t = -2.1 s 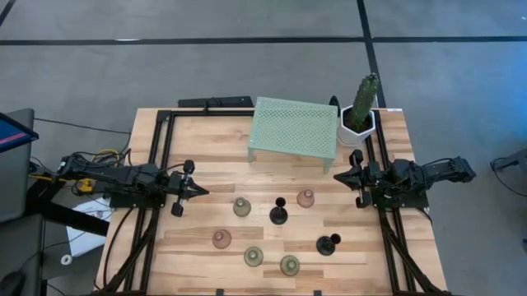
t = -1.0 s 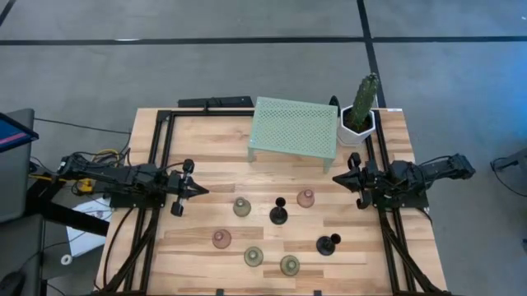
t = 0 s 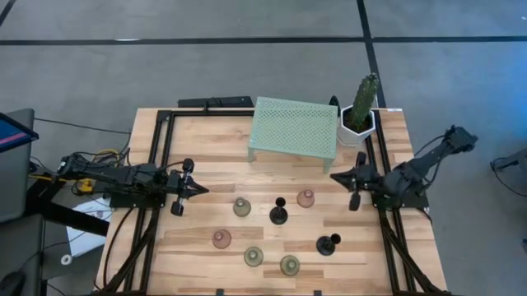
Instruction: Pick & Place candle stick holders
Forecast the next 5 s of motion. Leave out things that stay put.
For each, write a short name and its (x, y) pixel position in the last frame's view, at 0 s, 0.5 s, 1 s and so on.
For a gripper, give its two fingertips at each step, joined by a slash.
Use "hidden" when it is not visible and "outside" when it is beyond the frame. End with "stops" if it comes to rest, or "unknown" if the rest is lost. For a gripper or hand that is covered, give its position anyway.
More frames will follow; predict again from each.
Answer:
robot's right gripper: (330, 176)/(330, 176) (327, 178)/(327, 178) (324, 182)/(324, 182) (320, 199)/(320, 199) (317, 202)/(317, 202) (312, 203)/(314, 199) (316, 201)/(319, 196) (339, 202)/(339, 200) (351, 214)/(351, 214) (351, 241)/(351, 241) (337, 245)/(336, 239)

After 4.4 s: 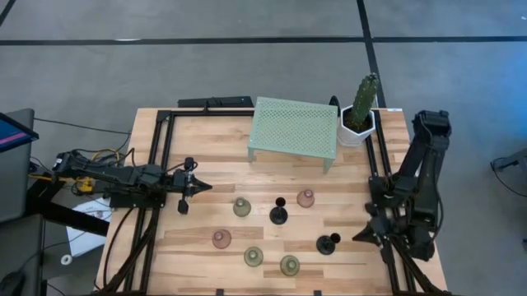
black metal candlestick holder: (328, 244) (327, 244) (327, 244) (327, 244) (320, 216) (313, 188) (306, 157) (298, 124) (296, 101) stops
robot's right gripper: (353, 240)/(353, 240) (339, 242)/(338, 238) (328, 249)/(328, 240) (324, 248)/(324, 245) (322, 243)/(322, 242) (314, 205)/(314, 204) (295, 146)/(295, 146) (290, 117)/(290, 117) (294, 104)/(294, 104) stops

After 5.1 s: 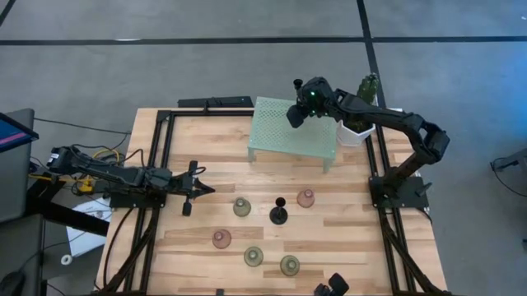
black metal candlestick holder: (279, 212) (279, 212) (279, 212) (279, 212) (279, 212) (279, 212) (279, 212) (279, 213) (278, 212) (277, 212) (278, 197)
pink glass candle holder: (306, 198) (306, 198) (306, 198) (306, 198) (306, 198) (306, 198) (302, 198) (297, 199) stops
robot's right gripper: (292, 107)/(297, 103) (295, 109)/(303, 102) (309, 134)/(313, 126) (317, 178)/(317, 176) (305, 195)/(305, 195) (296, 203)/(296, 203) (287, 214)/(288, 211) (279, 216)/(280, 210) (277, 213)/(278, 207) (275, 205)/(275, 202) (274, 202)/(274, 201)

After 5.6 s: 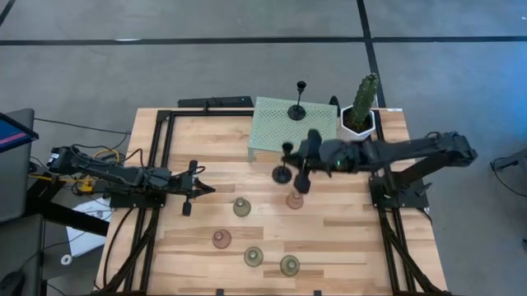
black metal candlestick holder: (283, 166) (292, 130) (296, 123) stops
robot's right gripper: (282, 159)/(282, 159) (291, 121)/(291, 121) (294, 113)/(294, 113) (291, 113)/(292, 112) (290, 116)/(295, 110) (300, 130)/(305, 121) (322, 161)/(324, 155) (315, 180)/(315, 180) (310, 189)/(311, 189) (315, 189)/(315, 189) (318, 183)/(318, 183)

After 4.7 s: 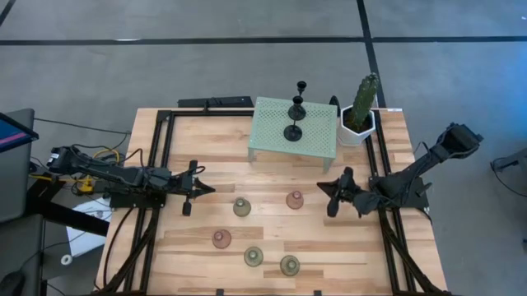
pink glass candle holder: (295, 200) (295, 200) (295, 200) (295, 200) (295, 200) (294, 200) (296, 193) (302, 177) (307, 160) hidden hidden
robot's right gripper: (317, 184)/(317, 184) (318, 184)/(318, 184) (317, 192)/(317, 192) (316, 198)/(317, 193) (304, 200)/(307, 192) (291, 204)/(296, 193) (290, 199)/(293, 192) (291, 193)/(293, 188) (299, 167)/(302, 161) (311, 125)/(317, 121) (313, 116)/(319, 113)

